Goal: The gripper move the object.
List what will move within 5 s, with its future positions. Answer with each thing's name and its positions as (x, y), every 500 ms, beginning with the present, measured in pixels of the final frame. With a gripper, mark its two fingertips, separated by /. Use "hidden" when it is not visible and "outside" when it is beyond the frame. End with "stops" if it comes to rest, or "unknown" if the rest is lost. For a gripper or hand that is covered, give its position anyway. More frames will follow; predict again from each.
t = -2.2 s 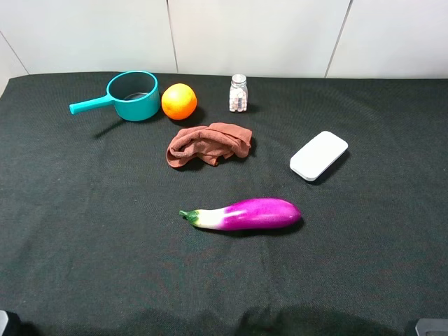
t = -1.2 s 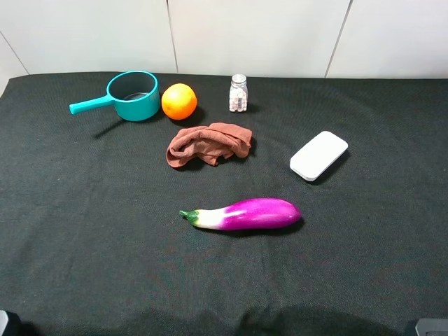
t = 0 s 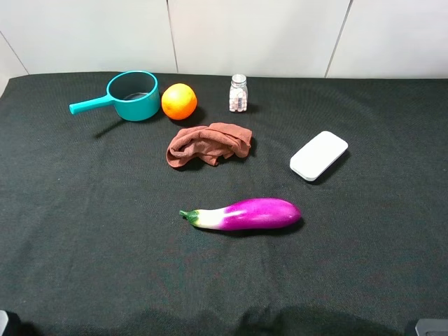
black robot gripper: outside outside (391, 106)/(414, 95) (338, 141)/(355, 121) (298, 170)/(310, 145) (281, 196)/(288, 166) (273, 216)/(277, 182) (266, 224)/(269, 188) (259, 230)/(261, 194) (258, 232)/(260, 196) (257, 232)/(259, 197)

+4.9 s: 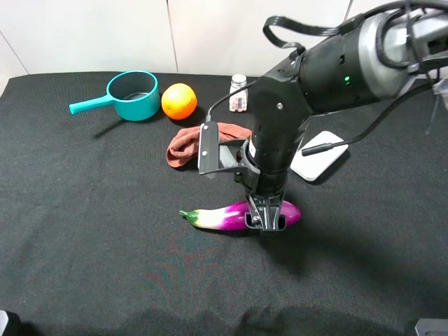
purple eggplant: (246, 215) (246, 215) (246, 215) (246, 215) (246, 215) (246, 214) (244, 202) (243, 190) (259, 174) (307, 143) (370, 106)
black robot gripper: (258, 231)/(259, 196) (257, 239)/(258, 202) (256, 243)/(257, 205) (256, 244)/(257, 206) (257, 239)/(257, 208) (257, 233)/(257, 209) (249, 220)/(256, 199) (242, 207)/(254, 188) (248, 194)/(275, 177) (289, 161)/(324, 149) (346, 120)/(383, 114)

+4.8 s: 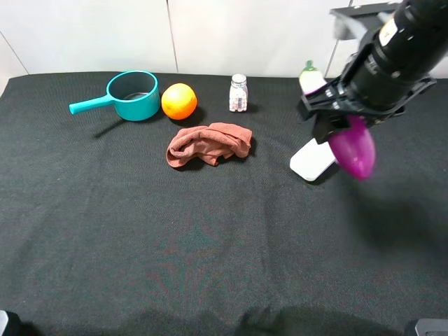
purple eggplant: (340, 125) (402, 85) (446, 76) (420, 104) (403, 124) (391, 138) (381, 148) (379, 150) stops
black robot gripper: (319, 140)/(355, 132) (374, 98)/(413, 95) (418, 90)/(447, 87) (398, 113)/(429, 113) (384, 131)/(415, 132) (374, 144)/(404, 145) (365, 156)/(395, 156) (363, 159)/(393, 159) (355, 157)/(397, 158) (351, 156)/(399, 158) (349, 155)/(399, 158)

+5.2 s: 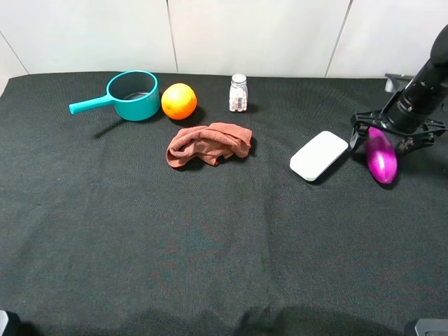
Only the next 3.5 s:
black robot gripper: (351, 151)/(399, 155) (370, 128)/(422, 131) (414, 98)/(447, 103) outside outside outside outside outside

